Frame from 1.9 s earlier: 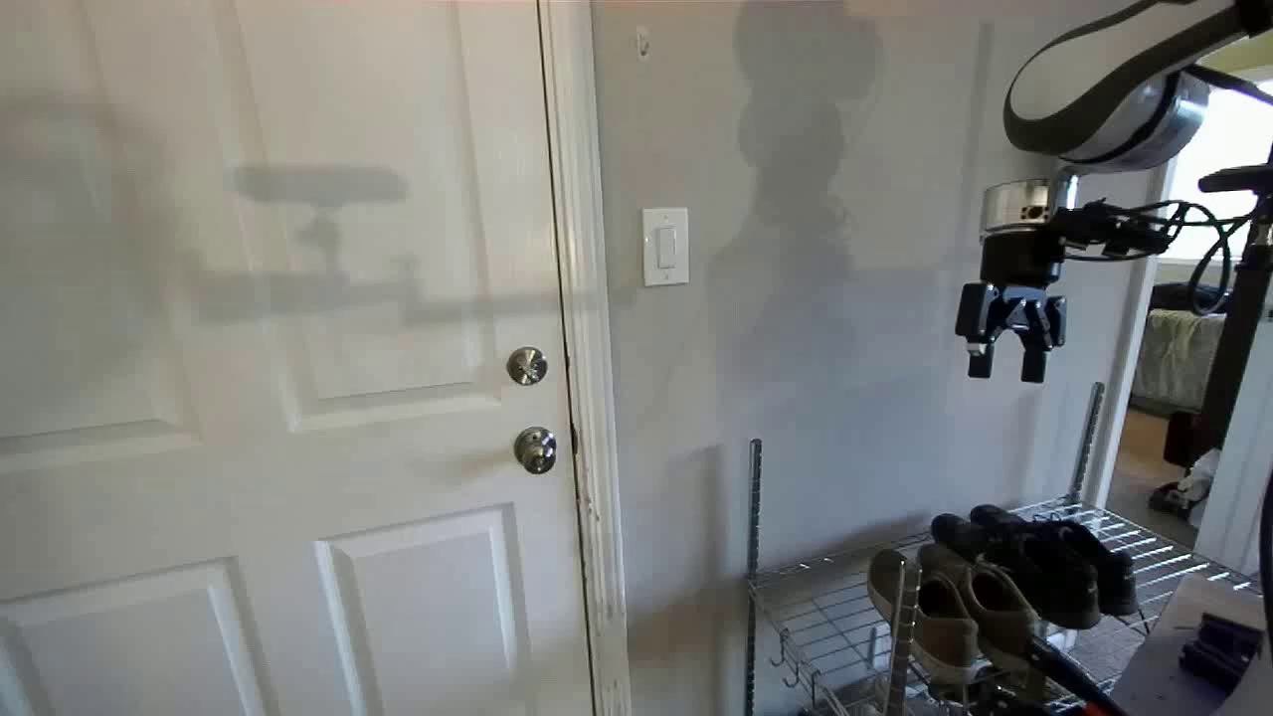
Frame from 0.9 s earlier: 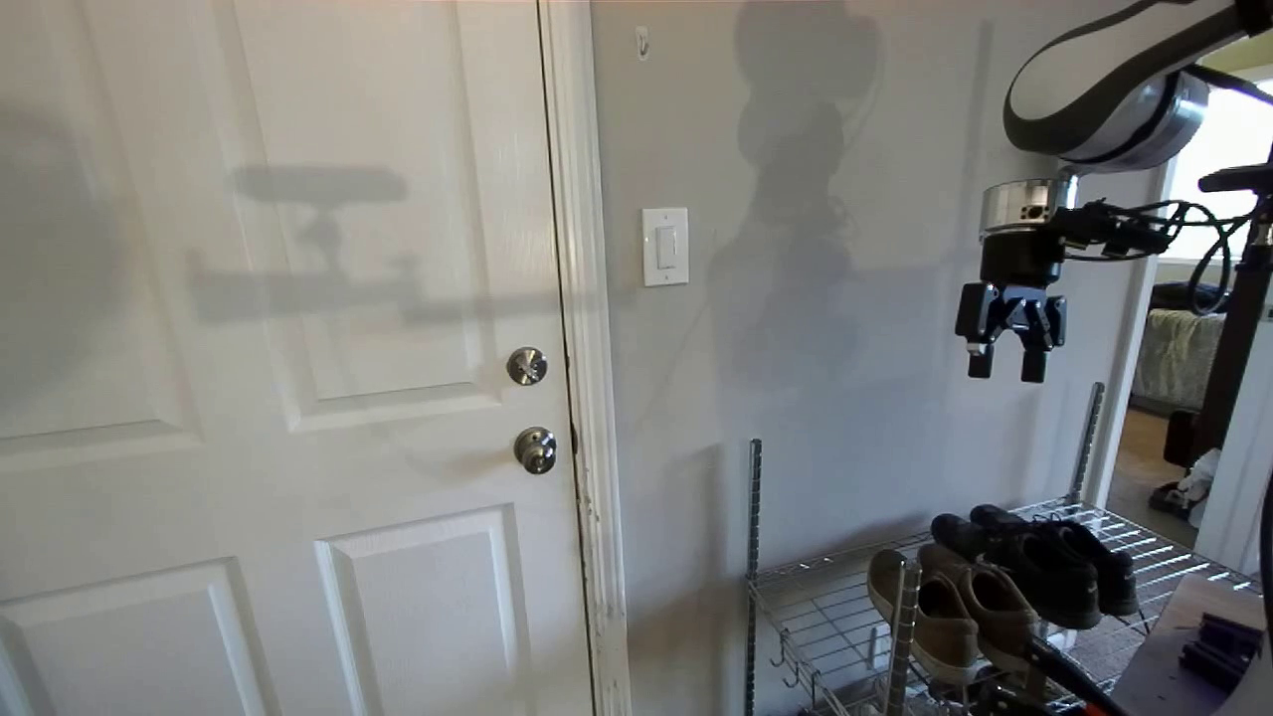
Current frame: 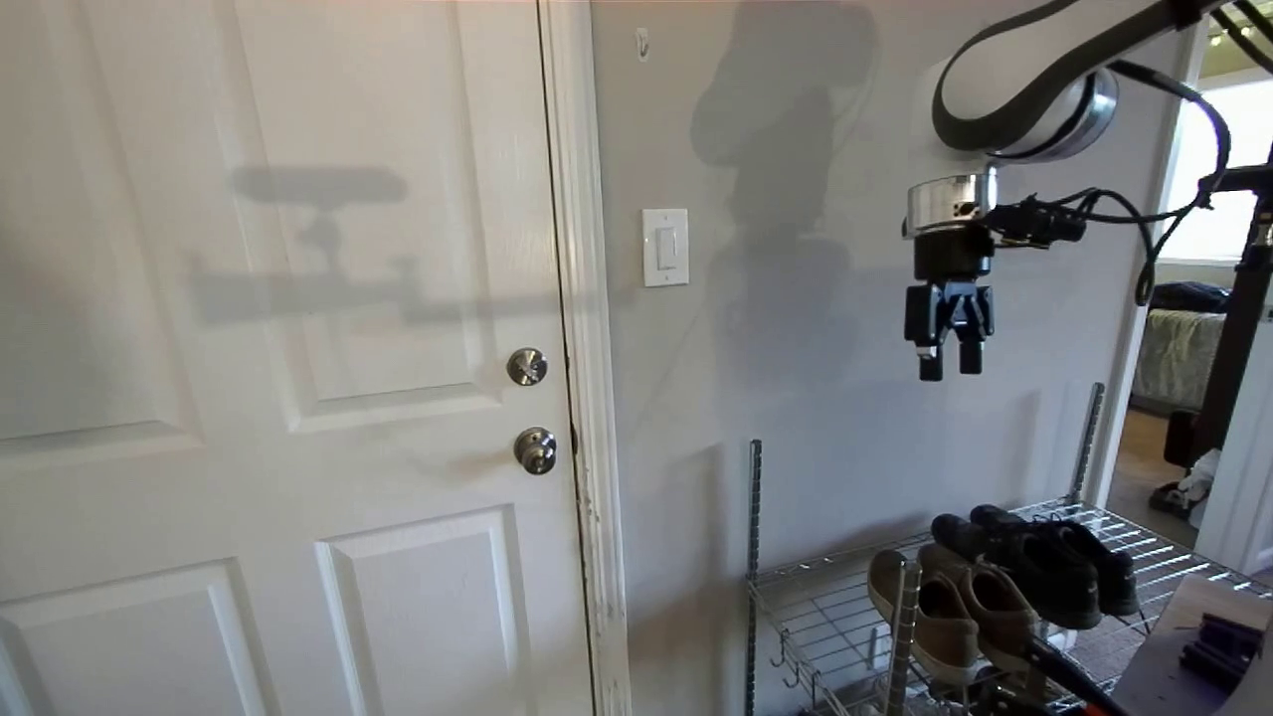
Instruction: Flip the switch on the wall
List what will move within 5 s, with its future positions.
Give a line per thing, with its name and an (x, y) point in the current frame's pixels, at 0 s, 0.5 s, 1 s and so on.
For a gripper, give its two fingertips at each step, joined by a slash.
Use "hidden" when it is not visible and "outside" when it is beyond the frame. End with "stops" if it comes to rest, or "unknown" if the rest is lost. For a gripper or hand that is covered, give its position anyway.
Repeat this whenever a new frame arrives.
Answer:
gripper: (972, 373)/(934, 380) (854, 361)/(823, 372) (775, 331)/(739, 338) (764, 333)/(728, 338) (744, 320)/(707, 325) (704, 293)/(665, 293) (715, 271)/(674, 265) (707, 252)/(666, 244) (708, 231)/(665, 221) (695, 241)/(651, 228) (682, 235)/(634, 220)

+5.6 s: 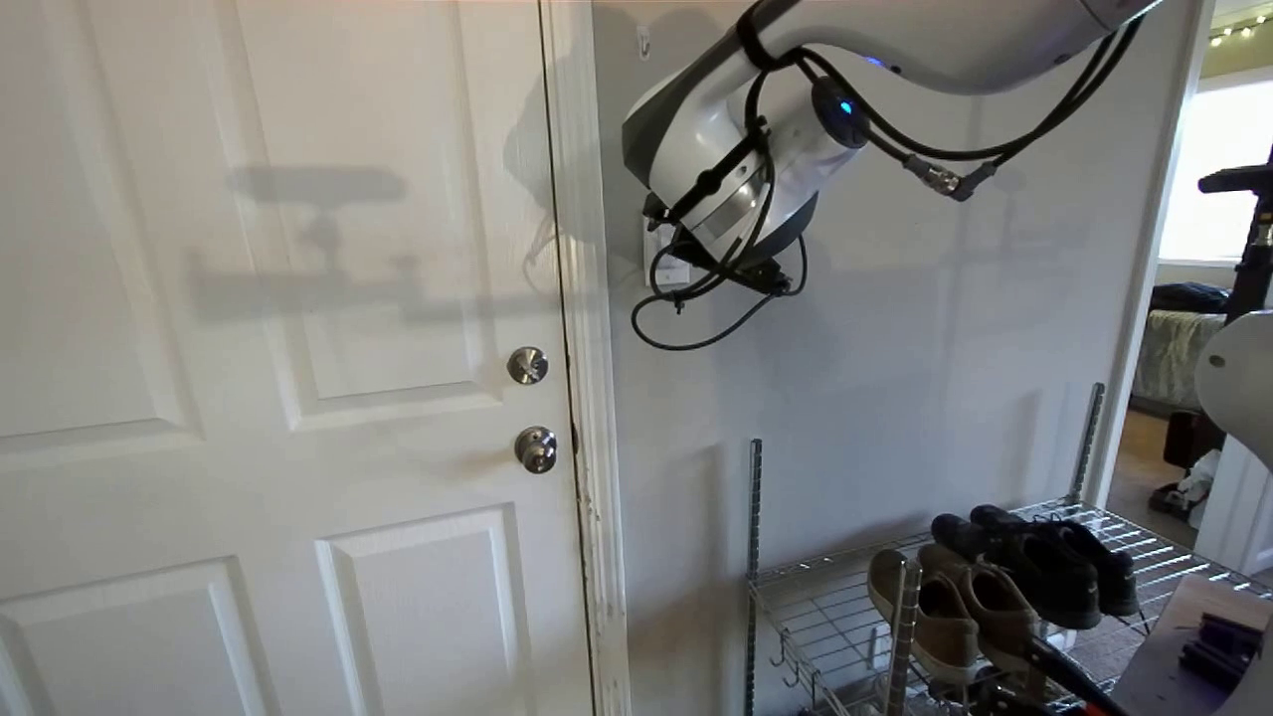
gripper: (704, 247)/(653, 225) (702, 263)/(651, 242) (716, 260)/(667, 243) (722, 247)/(673, 229) (727, 245)/(679, 225) (722, 245)/(676, 223) (720, 271)/(675, 249) (721, 267)/(674, 248) (717, 254)/(670, 238) (710, 239)/(662, 226) (725, 241)/(677, 224)

